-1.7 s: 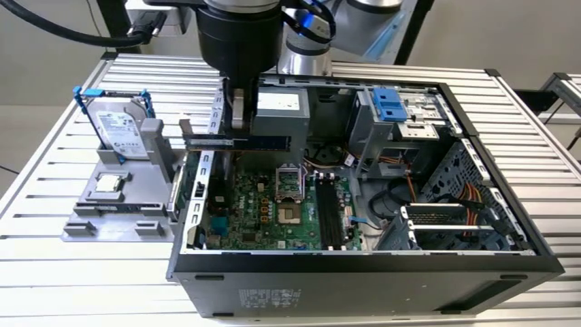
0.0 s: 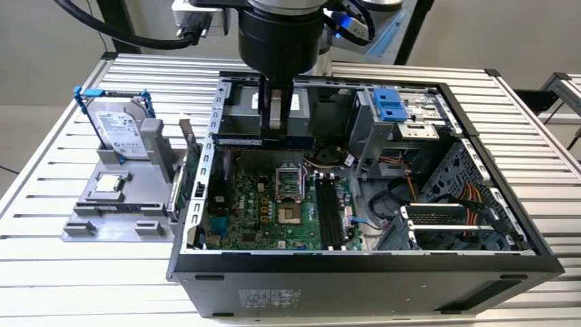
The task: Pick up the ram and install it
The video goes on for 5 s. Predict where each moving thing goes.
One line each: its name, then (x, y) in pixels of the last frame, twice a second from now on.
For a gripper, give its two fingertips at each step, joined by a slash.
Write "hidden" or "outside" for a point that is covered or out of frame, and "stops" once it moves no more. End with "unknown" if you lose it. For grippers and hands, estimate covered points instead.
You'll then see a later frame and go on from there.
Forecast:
RAM stick: (265, 143) (271, 143) (277, 143) (283, 143) (289, 142) (295, 142) (301, 141) (306, 138) (309, 136) (313, 133) (317, 131)
gripper: (271, 145)/(271, 145) (277, 145)/(277, 145) (285, 146)/(285, 146) (292, 146)/(292, 146) (298, 146)/(298, 146) (303, 145)/(303, 145) (308, 144)/(308, 144) (311, 141)/(311, 141) (314, 138)/(314, 138) (318, 136)/(318, 136) (322, 134)/(322, 134)

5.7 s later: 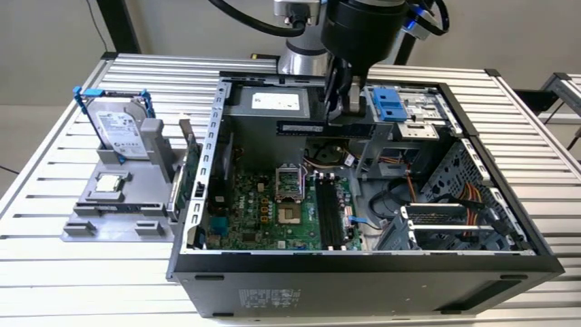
RAM stick: (325, 130) (335, 130) (342, 130) (349, 129) (353, 129) stops
gripper: (331, 132)/(331, 132) (339, 132)/(339, 132) (348, 132)/(348, 132) (355, 132)/(355, 132) (360, 132)/(360, 132) stops

